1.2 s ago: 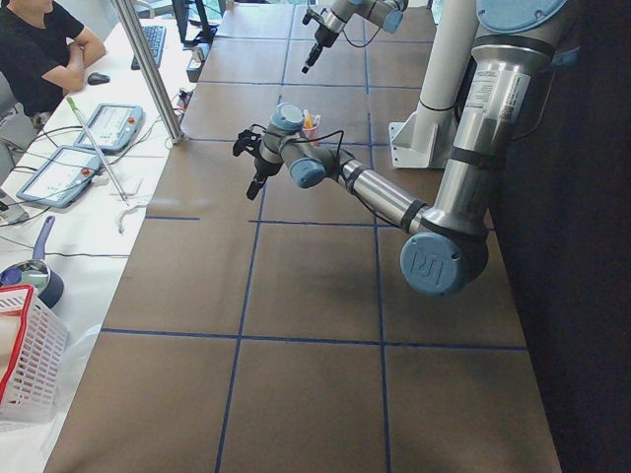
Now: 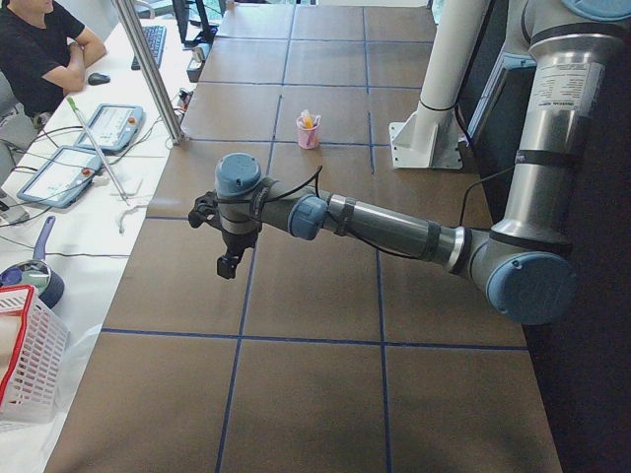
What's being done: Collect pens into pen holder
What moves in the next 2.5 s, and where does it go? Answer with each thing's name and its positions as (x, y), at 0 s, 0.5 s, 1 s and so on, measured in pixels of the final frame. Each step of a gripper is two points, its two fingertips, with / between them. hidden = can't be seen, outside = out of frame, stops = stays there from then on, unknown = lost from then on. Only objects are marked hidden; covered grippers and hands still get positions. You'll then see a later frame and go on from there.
robot's left gripper: (232, 274)/(250, 246) (262, 320)/(276, 286) (278, 341)/(288, 305) (284, 348)/(293, 312) stops
robot's right gripper: (297, 7)/outside outside outside stops

